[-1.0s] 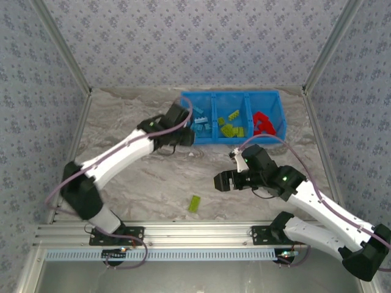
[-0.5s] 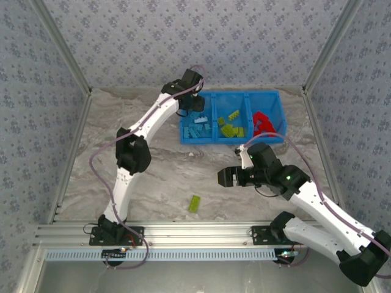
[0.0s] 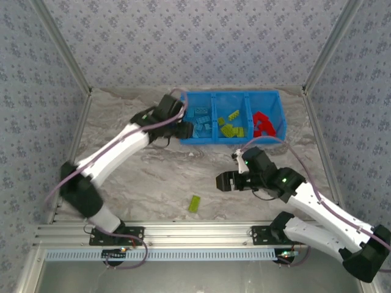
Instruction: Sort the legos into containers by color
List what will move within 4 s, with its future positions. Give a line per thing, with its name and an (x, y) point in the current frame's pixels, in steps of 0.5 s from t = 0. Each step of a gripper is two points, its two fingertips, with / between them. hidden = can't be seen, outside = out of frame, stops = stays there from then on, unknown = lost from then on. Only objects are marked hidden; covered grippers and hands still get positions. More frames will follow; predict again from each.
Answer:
lime green flat lego brick: (194, 204) (194, 204) hidden hidden hidden (230, 108) (229, 109) (226, 111) (223, 112)
robot's left gripper: (179, 128)/(190, 130) (155, 193)/(169, 197) (143, 202)/(162, 205) (156, 203)/(173, 206) (183, 190)/(195, 194) (183, 171)/(195, 172) (173, 172)/(188, 174) (129, 156)/(153, 157) (105, 157)/(127, 155)
robot's right gripper: (217, 182)/(232, 181) (193, 202)/(211, 203) (186, 203)/(200, 204) (203, 198)/(209, 199) (237, 151)/(242, 153) (228, 108)/(233, 109) (225, 102)/(234, 105) (241, 125)/(263, 127) (256, 148)/(277, 148)

